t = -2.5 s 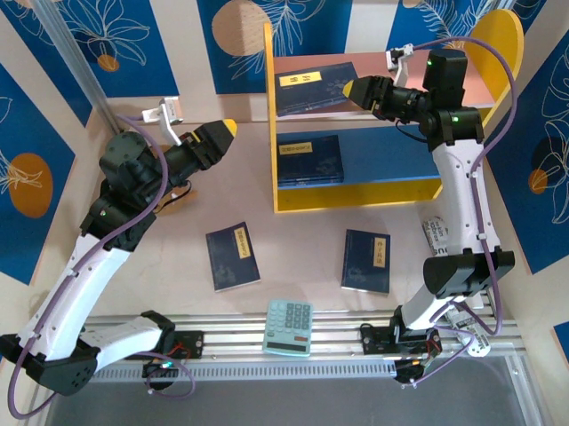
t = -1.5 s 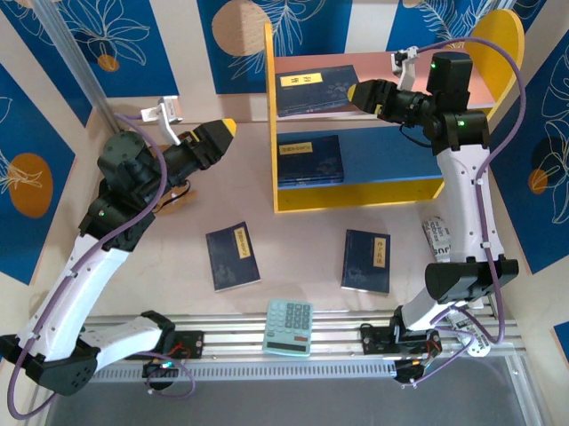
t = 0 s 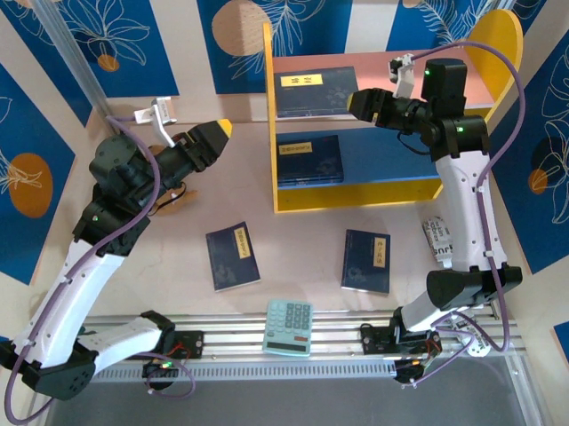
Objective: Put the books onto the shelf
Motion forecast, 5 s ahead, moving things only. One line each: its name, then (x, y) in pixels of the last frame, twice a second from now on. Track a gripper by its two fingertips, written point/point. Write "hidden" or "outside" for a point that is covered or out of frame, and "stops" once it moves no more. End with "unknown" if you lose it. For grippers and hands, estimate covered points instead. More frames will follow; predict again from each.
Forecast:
robot's left gripper: (219, 127)/(230, 123) (220, 130)/(231, 125) (221, 130)/(232, 125) (222, 131)/(234, 126) (224, 130)/(235, 126) (237, 132)/(249, 128) (268, 129)/(282, 127) (280, 126)/(296, 124) (279, 120)/(297, 119) stops
robot's right gripper: (348, 103)/(363, 106) (345, 103)/(359, 106) (344, 102)/(359, 106) (343, 101)/(358, 106) (341, 101)/(358, 106) (336, 98)/(355, 103) (339, 99)/(357, 103) (339, 110)/(358, 114) (336, 113)/(354, 117) (334, 114)/(351, 118) (330, 116)/(347, 119)

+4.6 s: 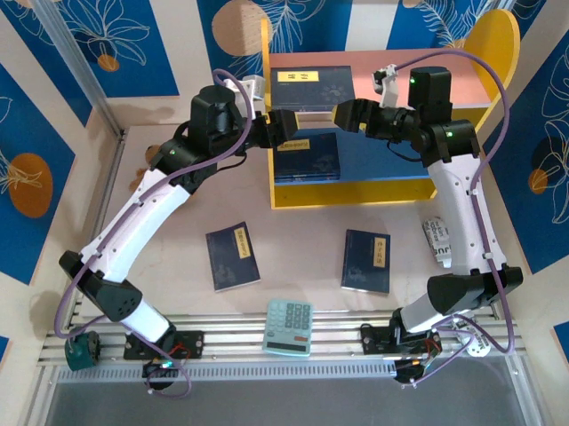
robot's left gripper: (278, 120)/(297, 119) (278, 119)/(297, 118) (278, 118)/(298, 117) (277, 115)/(297, 114) (277, 114)/(296, 113) (276, 114)/(295, 113) (274, 114)/(294, 113) (245, 107)/(266, 105) (205, 198)/(226, 195) (187, 277)/(205, 270) (187, 279)/(206, 271)
robot's right gripper: (333, 115)/(350, 118) (330, 116)/(347, 119) (330, 115)/(347, 119) (330, 111)/(347, 114) (329, 111)/(346, 114) (329, 110)/(346, 113) (329, 110)/(346, 113) (336, 113)/(353, 116) (308, 189)/(326, 187) (270, 262)/(287, 259) (248, 254)/(264, 250)

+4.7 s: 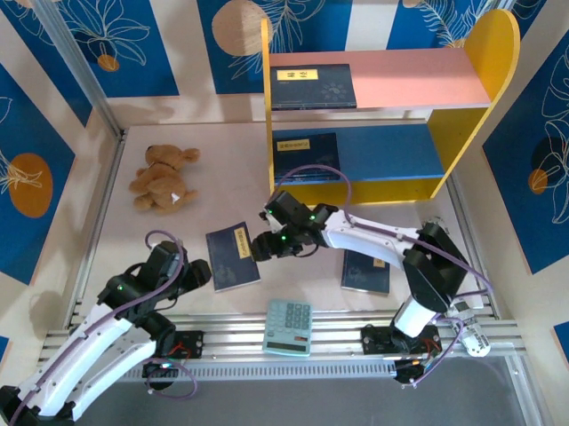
dark blue book with long title: (233, 256) (233, 256) (233, 256) (233, 256) (231, 258) (228, 259) (228, 258) (230, 254) (231, 247) (228, 226) (218, 187)
robot's left gripper: (187, 278)/(206, 270) (190, 279)/(209, 271) (201, 276)/(221, 270) (208, 271)/(228, 265) (206, 276)/(226, 270) (208, 275)/(228, 269) (217, 260)/(235, 253) (223, 252)/(239, 245) (222, 250)/(231, 248) (224, 245)/(227, 245) (210, 188)/(213, 187)
robot's right gripper: (256, 256)/(273, 252) (248, 257)/(264, 253) (246, 260)/(261, 255) (248, 260)/(260, 256) (254, 259)/(258, 258) (247, 261)/(250, 261) (247, 262)/(250, 261) (247, 262)/(250, 262) (246, 263)/(252, 262) (259, 256)/(267, 255) (259, 224)/(269, 225)

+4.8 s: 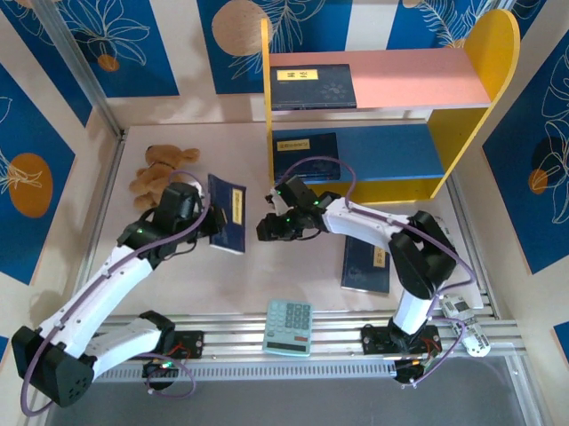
dark blue book with long title: (227, 214) (206, 147) (196, 107) (208, 110) (229, 121) (249, 132) (275, 151) (285, 163) (279, 165) (267, 157) (251, 124)
robot's left gripper: (219, 217)/(222, 217) (196, 139)/(199, 138) (191, 122)/(193, 121) (199, 118)/(200, 118) (206, 129)/(207, 129) (193, 140)/(210, 133) (200, 143)/(220, 141) (229, 165)/(244, 165) (235, 164)/(245, 165) (236, 164)/(237, 164) (218, 132)/(219, 132)
robot's right gripper: (259, 238)/(268, 237) (253, 178)/(263, 178) (242, 156)/(254, 155) (232, 153)/(242, 152) (232, 149)/(234, 149) (253, 160)/(254, 159) (299, 179)/(301, 178) (309, 184)/(310, 184) (303, 190)/(304, 189) (298, 185)/(300, 183) (305, 145)/(313, 139)

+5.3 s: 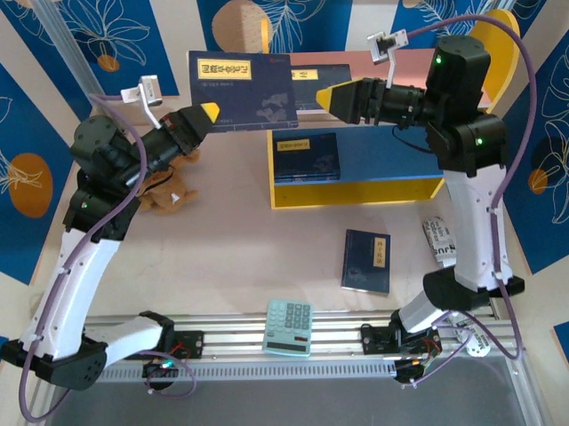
dark blue book with long title: (243, 91) (268, 85) (293, 78) (310, 77) (328, 76) (324, 80) (322, 82) (318, 81) stops
robot's left gripper: (214, 107)/(215, 106) (245, 91)/(246, 90) (264, 94)/(265, 93) (263, 96)/(272, 93) (250, 104)/(261, 101) (247, 117)/(258, 114) (248, 124)/(259, 121) (247, 126)/(259, 123) (243, 127)/(254, 124) (242, 128)/(254, 125) (245, 130)/(258, 128)
robot's right gripper: (318, 96)/(328, 92) (311, 85)/(320, 88) (318, 84)/(319, 85) (360, 70)/(360, 71) (355, 78)/(355, 79) (343, 86)/(344, 87) (342, 87)/(343, 88) (337, 87)/(338, 87) (333, 86)/(335, 87) (333, 81)/(336, 84) (335, 75)/(342, 80)

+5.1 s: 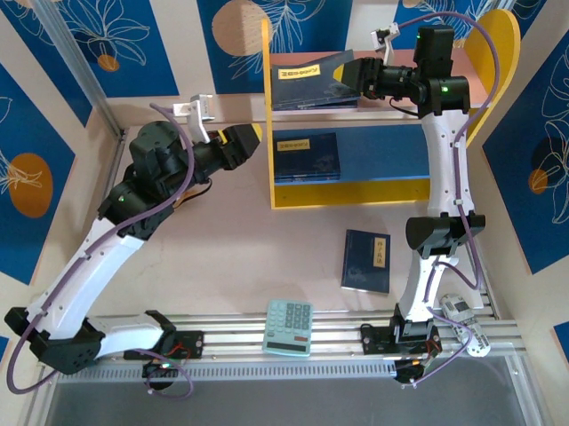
robot's right gripper: (335, 75)/(342, 79) (336, 75)/(344, 78) (337, 73)/(346, 77) (342, 73)/(348, 76) (343, 69)/(345, 71) (348, 65)/(349, 67) (346, 64)/(347, 66) (343, 66)/(344, 68) (345, 68)/(346, 70) (345, 73)/(348, 76) (343, 68)/(351, 74)

